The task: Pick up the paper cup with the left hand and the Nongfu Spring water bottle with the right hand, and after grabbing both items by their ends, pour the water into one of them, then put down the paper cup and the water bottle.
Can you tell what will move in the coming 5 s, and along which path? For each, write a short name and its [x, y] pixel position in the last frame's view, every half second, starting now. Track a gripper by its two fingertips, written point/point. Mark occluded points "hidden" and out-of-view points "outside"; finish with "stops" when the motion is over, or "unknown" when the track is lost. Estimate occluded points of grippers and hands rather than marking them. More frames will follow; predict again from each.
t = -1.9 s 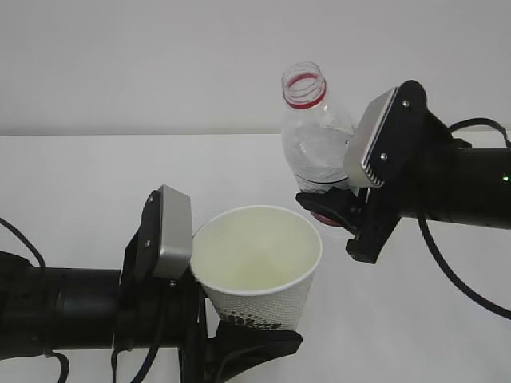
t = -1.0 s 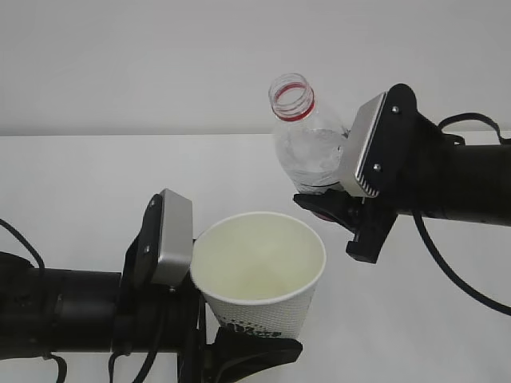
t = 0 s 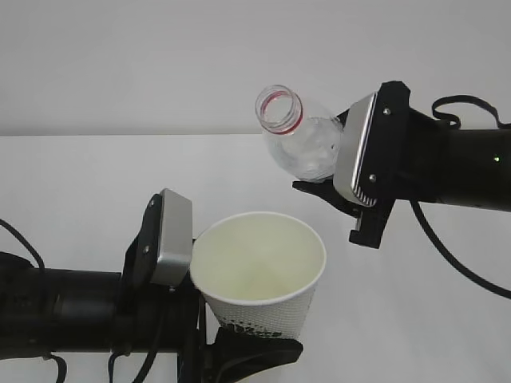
clear water bottle with red label: [307, 142] [308, 143] [309, 139] [309, 138] [310, 135] [311, 133] [311, 128] [311, 122] [310, 121] [309, 119] [308, 117]
robot's left gripper: [282, 292]/[295, 346] [282, 290]/[295, 344] [280, 284]/[295, 335] stops
robot's right gripper: [300, 183]/[310, 139] [302, 178]/[311, 133] [299, 164]/[308, 118] [302, 159]/[309, 112] [304, 158]/[309, 111] [302, 150]/[308, 102] [304, 142]/[309, 95] [302, 131]/[308, 83] [301, 126]/[306, 77] [300, 122]/[305, 73] [299, 119]/[303, 70]

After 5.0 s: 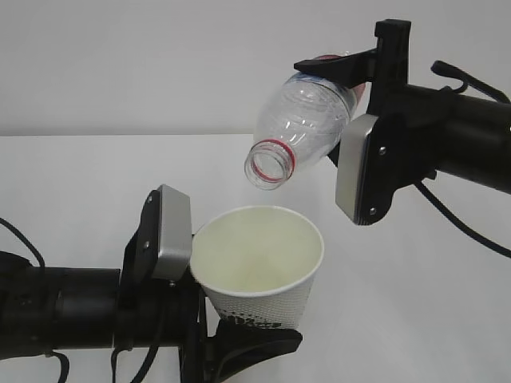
robot's right gripper: [299, 119]/[303, 70] [301, 112]/[305, 63] [300, 108]/[304, 59] [300, 108]/[304, 59] [300, 107]/[304, 57] stops

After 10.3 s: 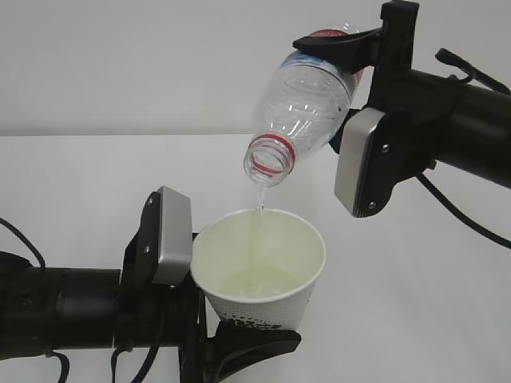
robot's right gripper: [298, 98]/[303, 48] [298, 98]/[303, 48] [298, 98]/[303, 48] [298, 98]/[303, 48] [298, 98]/[303, 48] [298, 98]/[303, 48] [299, 97]/[303, 47] [299, 96]/[304, 45] [298, 92]/[304, 41] [300, 89]/[307, 38] [301, 89]/[307, 37]

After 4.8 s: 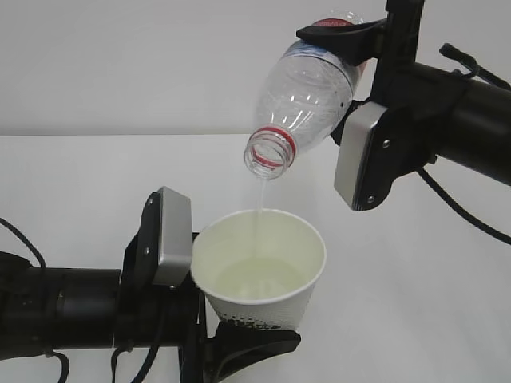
clear water bottle with red label: [308, 91] [308, 90] [308, 89] [308, 89] [307, 89] [307, 89] [307, 89] [307, 89] [308, 85] [311, 78] [319, 64]
robot's right gripper: [301, 89]/[307, 38] [300, 88]/[307, 37] [300, 87]/[307, 36] [300, 86]/[307, 35] [300, 86]/[306, 34] [300, 85]/[306, 34] [300, 85]/[306, 34] [300, 85]/[306, 34] [299, 85]/[308, 33] [298, 84]/[310, 31] [297, 80]/[315, 26]

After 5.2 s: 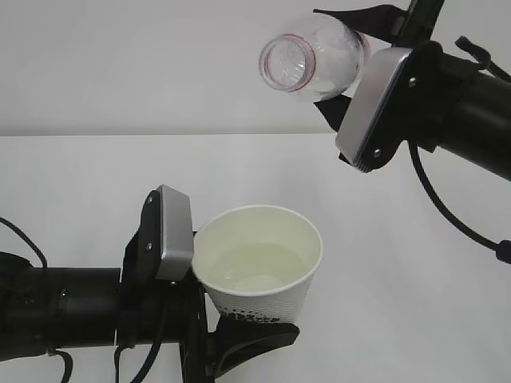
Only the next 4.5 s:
white paper cup: [258, 264] [258, 263] [258, 263] [258, 263] [258, 263] [257, 260] [256, 257] [255, 255] [255, 251] [253, 247]
clear water bottle with red label: [323, 58] [337, 37] [349, 21] [352, 21] [356, 21] [365, 24] [379, 25] [409, 22] [460, 18] [501, 18]
robot's left gripper: [277, 278]/[292, 328] [277, 276]/[292, 325] [277, 276]/[292, 325] [277, 276]/[292, 325] [277, 276]/[292, 326] [277, 276]/[292, 326] [275, 269]/[291, 317] [275, 269]/[291, 317] [274, 266]/[290, 313] [272, 261]/[289, 306]
robot's right gripper: [300, 75]/[321, 22] [307, 64]/[336, 15] [312, 56]/[345, 12] [315, 52]/[350, 14] [316, 57]/[352, 25] [323, 59]/[360, 32] [337, 72]/[374, 52] [365, 67]/[403, 51] [419, 58]/[460, 46] [462, 58]/[504, 49]

